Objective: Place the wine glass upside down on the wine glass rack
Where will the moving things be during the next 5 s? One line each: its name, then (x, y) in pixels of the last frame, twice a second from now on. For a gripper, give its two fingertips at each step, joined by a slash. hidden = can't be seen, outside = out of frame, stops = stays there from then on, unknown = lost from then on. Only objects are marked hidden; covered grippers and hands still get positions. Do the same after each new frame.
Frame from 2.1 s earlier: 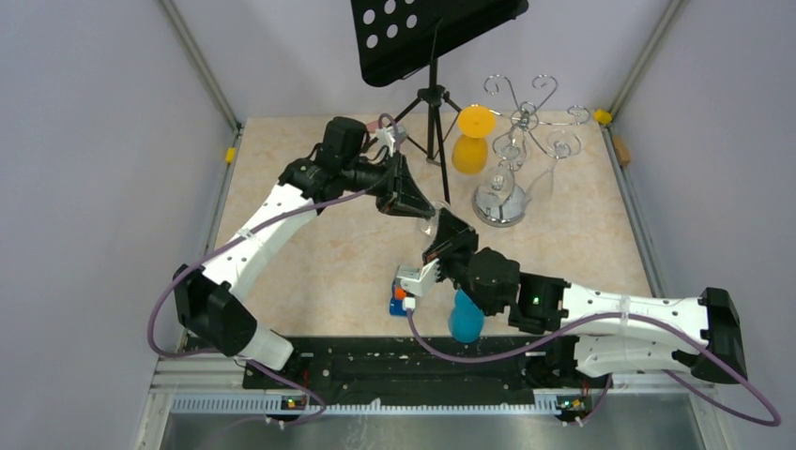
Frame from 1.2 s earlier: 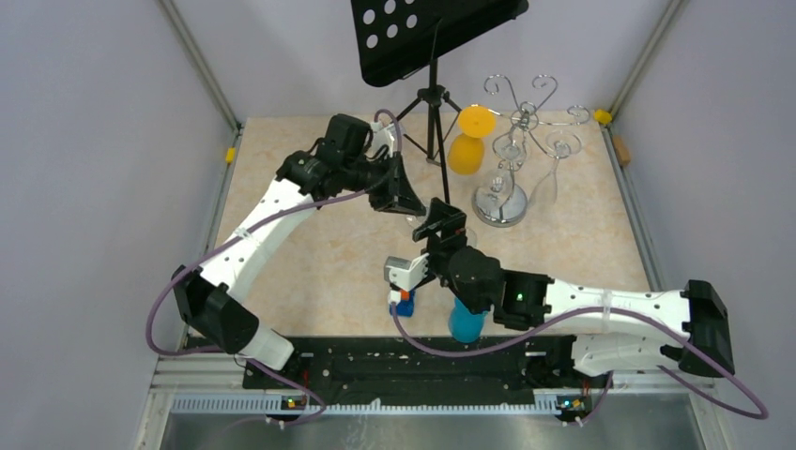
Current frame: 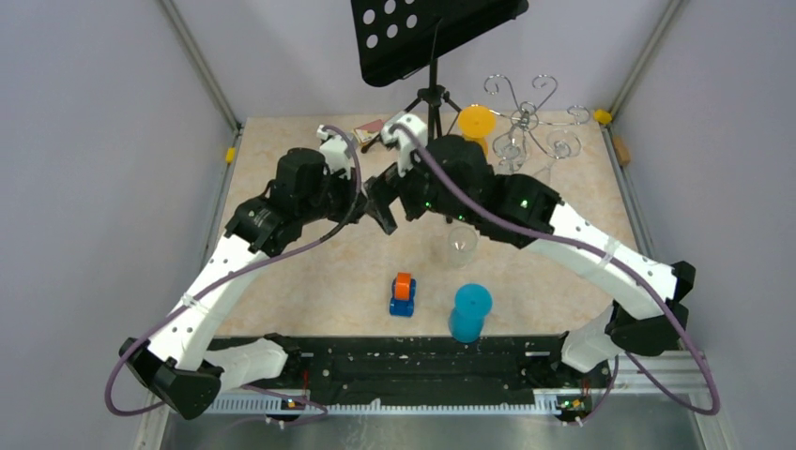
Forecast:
clear wine glass: (369, 191) (372, 189) (392, 184) (400, 150) (405, 138) (412, 135) (417, 135) (421, 143) (421, 145) (419, 129) (443, 100)
robot's left gripper: (371, 204)/(371, 204) (380, 194)/(381, 194) (401, 188)/(401, 188) (408, 163)/(408, 163) (408, 145)/(408, 145) (413, 141)/(413, 141) (415, 137)/(415, 137) (412, 139)/(419, 138) (398, 136)/(413, 139) (395, 145)/(415, 150) (390, 149)/(411, 155)
robot's right gripper: (367, 208)/(400, 178) (398, 193)/(429, 172) (415, 161)/(445, 146) (417, 137)/(434, 136) (425, 139)/(430, 141) (422, 138)/(425, 140) (423, 137)/(423, 137) (424, 141)/(424, 141) (424, 142)/(424, 142) (425, 124)/(425, 124) (448, 95)/(448, 95)

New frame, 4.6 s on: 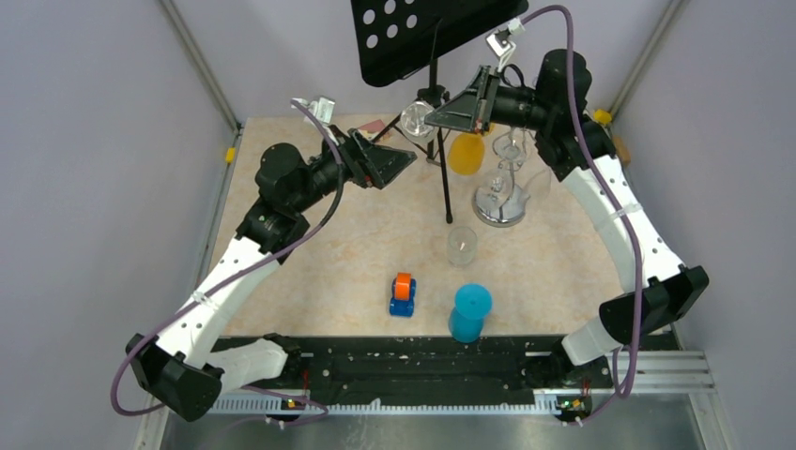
clear wine glass: (419, 123) (452, 91) (509, 58) (569, 45) (595, 63) (588, 87) (573, 106) (567, 107) (562, 108) stops
robot's right gripper: (426, 119)/(426, 119) (459, 87)/(459, 87) (516, 56)/(516, 56) (573, 44)/(573, 44) (601, 55)/(601, 55) (595, 75)/(595, 75) (580, 95)/(580, 95) (576, 91)/(576, 91) (571, 90)/(571, 90) (566, 97)/(566, 97) (563, 98)/(563, 98)

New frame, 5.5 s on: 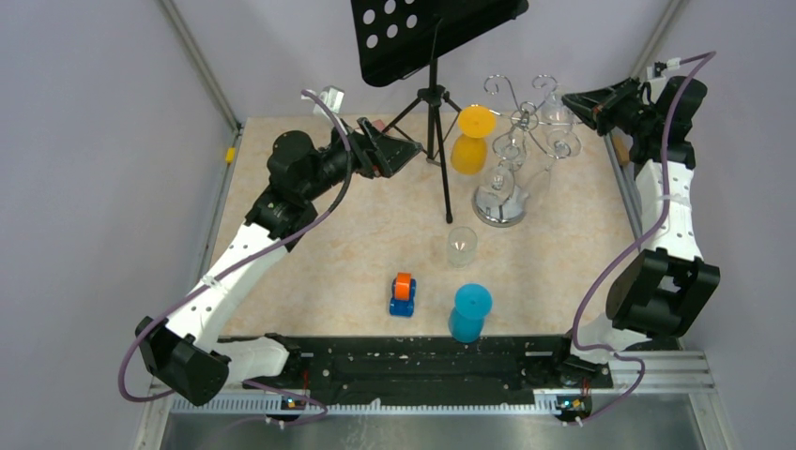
clear wine glass: (556, 113) (553, 116) (553, 117) (555, 119) (559, 124) (564, 127) (571, 126) (577, 124) (583, 122) (580, 120) (576, 121)
robot's right gripper: (563, 99)/(563, 99) (562, 103)/(562, 103) (561, 105)/(561, 105) (561, 105)/(561, 105) (565, 108)/(565, 108) (571, 111)/(571, 111) (579, 115)/(579, 115) (588, 114)/(588, 114) (591, 111)/(591, 111) (590, 109)/(590, 109) (582, 107)/(582, 107)

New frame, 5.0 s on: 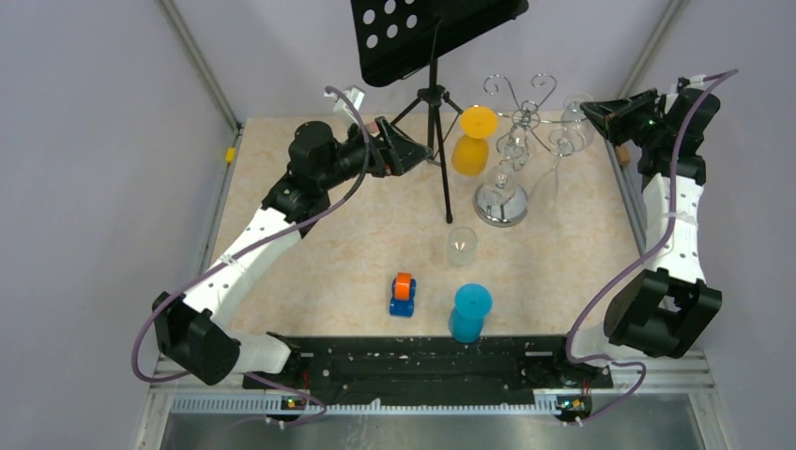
robot's left gripper: (409, 150)/(431, 149) (409, 149)/(431, 149) (409, 149)/(431, 149) (409, 149)/(431, 149) (405, 152)/(427, 153) (385, 190)/(413, 193) (353, 224)/(385, 226) (381, 255)/(408, 246) (420, 242)/(440, 225) (445, 238)/(462, 228) (448, 246)/(456, 242)
robot's right gripper: (582, 106)/(582, 106) (581, 102)/(582, 108) (583, 94)/(588, 110) (584, 92)/(593, 116) (597, 92)/(612, 115) (611, 114)/(640, 133) (601, 164)/(638, 186) (579, 189)/(609, 212) (567, 198)/(593, 221) stops

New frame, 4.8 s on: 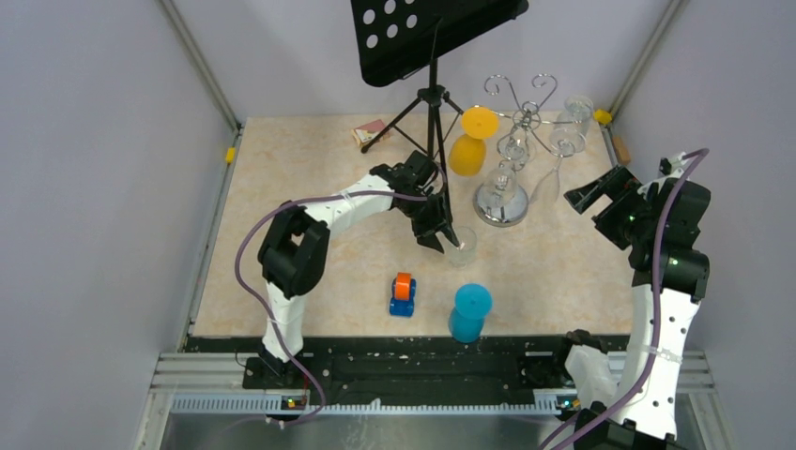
clear patterned wine glass: (461, 245) (459, 244) (459, 245) (440, 227) (417, 178) (420, 165) (423, 152) (424, 149) stops
robot's left gripper: (445, 249)/(457, 243) (444, 249)/(448, 248) (442, 249)/(445, 248) (422, 231)/(425, 230) (403, 187)/(404, 186) (410, 162)/(410, 160) (411, 160)/(412, 158) (409, 159)/(410, 157) (410, 159)/(410, 158) (409, 159)/(410, 157) (404, 162)/(412, 148)
robot's right gripper: (568, 193)/(594, 217) (571, 186)/(598, 209) (577, 175)/(604, 198) (582, 154)/(609, 176) (578, 141)/(600, 162) (555, 131)/(575, 148) (485, 131)/(509, 136) (439, 147)/(455, 146) (444, 146)/(453, 144) (450, 144)/(450, 144) (462, 141)/(462, 141)

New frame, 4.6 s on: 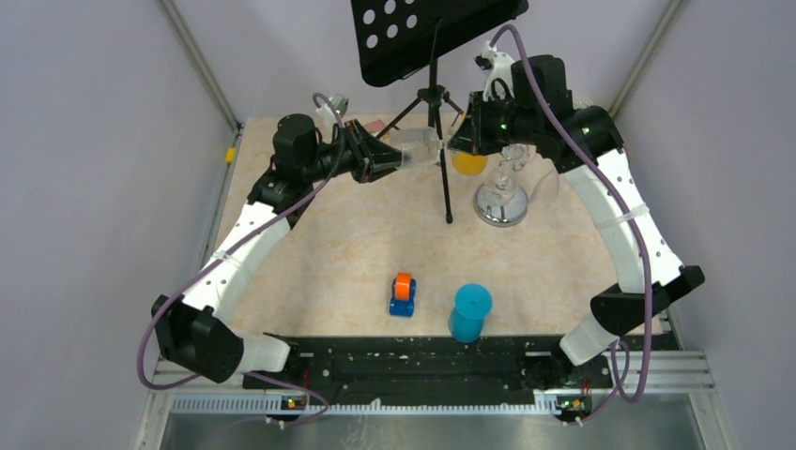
clear patterned wine glass: (422, 147) (426, 141) (430, 138) (417, 157) (411, 188) stops
robot's left gripper: (409, 159)/(410, 156) (402, 163)/(411, 147) (381, 146)/(399, 137) (346, 152)/(376, 150) (343, 169)/(374, 158) (361, 188)/(384, 167) (389, 184)/(397, 165) (403, 186)/(408, 175) (414, 182)/(414, 182) stops
robot's right gripper: (451, 144)/(451, 144) (467, 137)/(467, 137) (461, 131)/(461, 131) (456, 133)/(456, 133) (420, 179)/(420, 179) (414, 194)/(414, 194) (413, 187)/(413, 187) (414, 183)/(414, 183) (417, 183)/(417, 183) (417, 187)/(417, 182) (404, 205)/(409, 175)

